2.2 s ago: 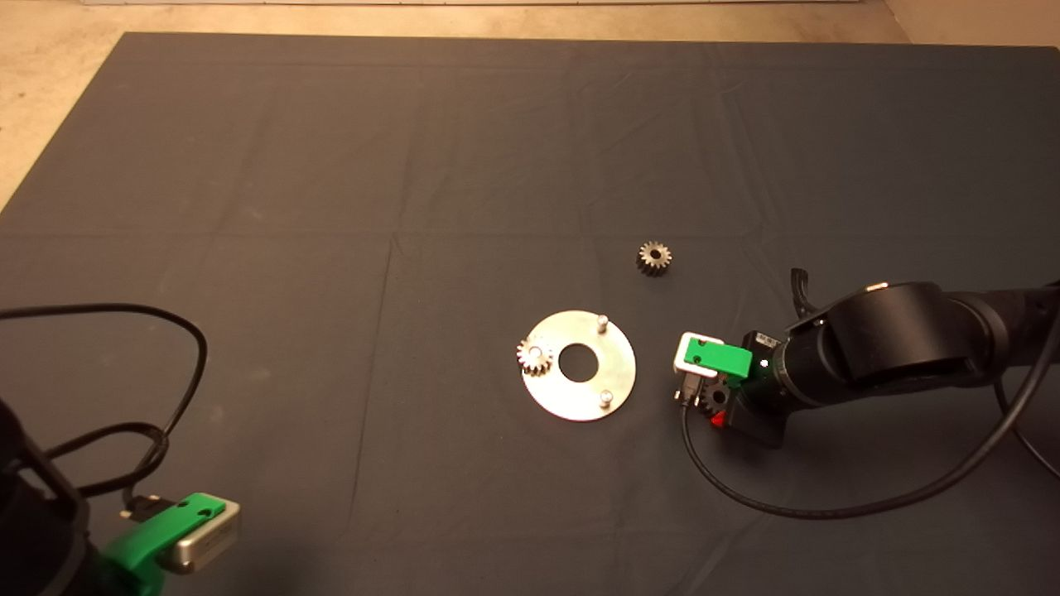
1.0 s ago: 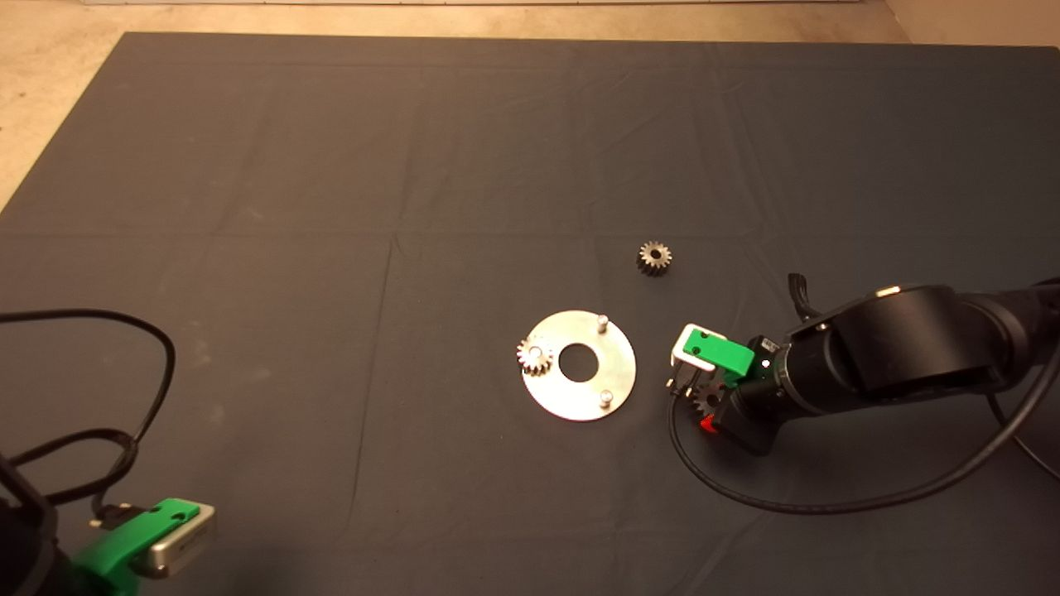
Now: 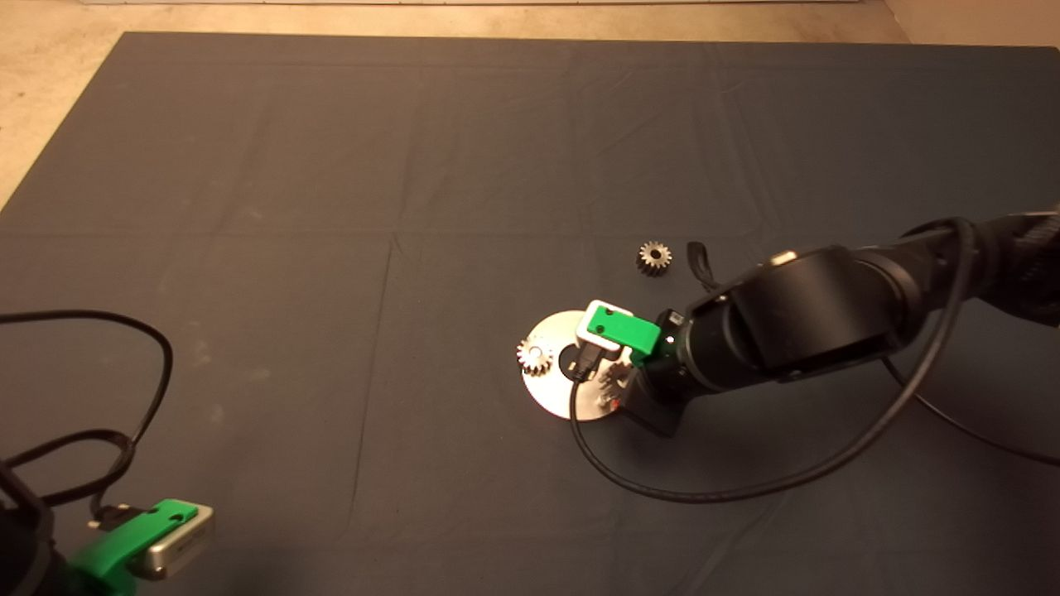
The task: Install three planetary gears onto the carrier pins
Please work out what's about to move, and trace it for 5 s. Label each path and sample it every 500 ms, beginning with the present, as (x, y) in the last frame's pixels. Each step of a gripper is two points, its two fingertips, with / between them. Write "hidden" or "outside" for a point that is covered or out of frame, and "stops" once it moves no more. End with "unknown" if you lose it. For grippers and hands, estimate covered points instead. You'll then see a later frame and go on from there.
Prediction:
robot's right gripper: (623, 401)/(635, 375) (599, 391)/(612, 367) (602, 404)/(614, 380) (603, 407)/(615, 382) (604, 407)/(614, 382) (604, 407)/(614, 381) (605, 390)/(615, 364) (604, 391)/(613, 365) (607, 393)/(616, 367) (610, 401)/(618, 375) (610, 405)/(619, 379)

